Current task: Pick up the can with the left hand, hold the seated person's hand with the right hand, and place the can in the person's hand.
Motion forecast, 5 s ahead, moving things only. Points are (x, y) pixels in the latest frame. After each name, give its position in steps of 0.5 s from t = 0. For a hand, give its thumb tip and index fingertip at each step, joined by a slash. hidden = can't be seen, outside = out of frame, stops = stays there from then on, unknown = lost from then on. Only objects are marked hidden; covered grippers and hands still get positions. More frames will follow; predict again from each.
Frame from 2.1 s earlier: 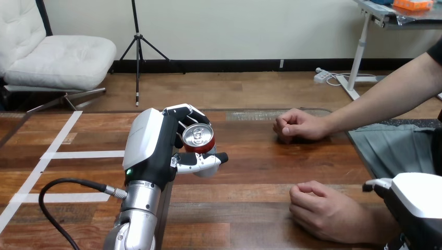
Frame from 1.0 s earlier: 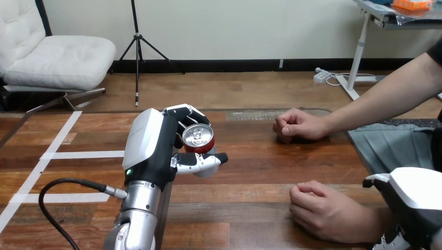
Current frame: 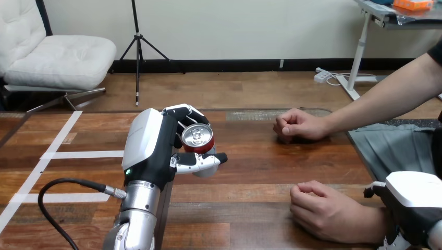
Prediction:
right robot hand: (375, 249)/(365, 194) (376, 249)/(366, 194) (378, 249)/(369, 195) (377, 248)/(370, 196) (376, 244)/(372, 198) (374, 243)/(370, 199) (372, 242)/(369, 200) (371, 242)/(369, 201) stops

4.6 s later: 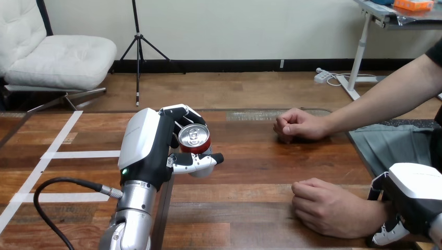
red and white can: (197, 151) (197, 151) (197, 151) (197, 151) (197, 151) (199, 150) (205, 149) (221, 149) (246, 148) (265, 157) (271, 162)
left robot hand: (223, 158)/(205, 124) (223, 158)/(205, 124) (223, 158)/(205, 124) (223, 158)/(205, 124) (223, 158)/(205, 124) (225, 158)/(207, 123) (231, 157)/(213, 122) (246, 157)/(230, 120) (272, 159)/(257, 121) (290, 171)/(278, 132) (295, 176)/(285, 138)
right robot hand: (369, 242)/(369, 202) (368, 241)/(368, 201) (367, 241)/(367, 201) (365, 239)/(366, 200) (363, 238)/(364, 199) (363, 237)/(363, 198) (362, 235)/(362, 196) (359, 231)/(360, 192) (356, 221)/(358, 182) (350, 210)/(354, 171) (349, 210)/(353, 171)
human hand (nearer to camera) on the right: (299, 182)/(294, 189) (299, 182)/(293, 189) (297, 182)/(292, 189) (295, 182)/(290, 189) (293, 182)/(288, 189) (292, 183)/(287, 190) (290, 184)/(285, 191) (288, 179)/(277, 189) (283, 161)/(257, 190) (284, 146)/(245, 188) (287, 146)/(245, 186)

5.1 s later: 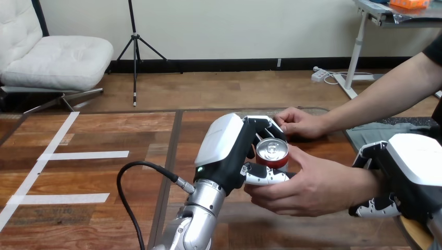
left robot hand: (296, 177)/(285, 139) (295, 177)/(289, 141) (296, 177)/(291, 141) (297, 177)/(292, 141) (298, 177)/(293, 141) (298, 177)/(293, 141) (298, 177)/(293, 141) (299, 176)/(294, 140) (299, 176)/(294, 140) (300, 176)/(296, 139) (299, 175)/(298, 138)
human hand (nearer to camera) on the right: (288, 146)/(245, 185) (290, 147)/(250, 182) (292, 148)/(254, 181) (293, 148)/(258, 181) (294, 148)/(260, 181) stops

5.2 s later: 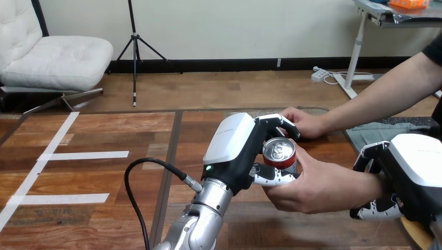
red and white can: (280, 163) (280, 163) (281, 163) (282, 162) (284, 162) (285, 161) stops
left robot hand: (299, 175)/(298, 137) (300, 176)/(299, 134) (301, 177)/(299, 129) (303, 175)/(299, 127) (306, 172)/(298, 128) (309, 170)/(297, 128) (305, 170)/(300, 124) (304, 169)/(298, 122) (304, 169)/(298, 122) (303, 169)/(297, 121) (313, 173)/(294, 113)
human hand (nearer to camera) on the right: (293, 142)/(264, 180) (293, 142)/(264, 180) (293, 143)/(265, 180) (295, 144)/(266, 179) (297, 146)/(267, 178) (298, 147)/(269, 177) (302, 148)/(269, 177) stops

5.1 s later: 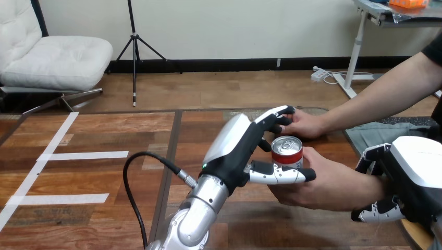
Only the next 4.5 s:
left robot hand: (315, 174)/(294, 110) (315, 164)/(280, 102) (314, 162)/(278, 101) (314, 163)/(278, 101) (314, 163)/(278, 101) (314, 163)/(278, 101) (312, 162)/(275, 100) (291, 153)/(258, 97) (266, 141)/(238, 94) (241, 129)/(218, 90)
right robot hand: (352, 216)/(356, 175) (350, 221)/(353, 173) (347, 222)/(349, 166) (347, 225)/(345, 160) (345, 227)/(341, 150) (343, 227)/(337, 141) (342, 225)/(335, 138) (329, 215)/(333, 124) (314, 203)/(331, 108) (298, 190)/(329, 91)
human hand (nearer to camera) on the right: (303, 148)/(269, 176) (305, 151)/(269, 176) (305, 146)/(271, 172) (305, 146)/(270, 172) (305, 147)/(269, 172) (305, 147)/(269, 172) (305, 147)/(268, 171) (306, 148)/(269, 169) (307, 149)/(270, 166) (308, 150)/(272, 163)

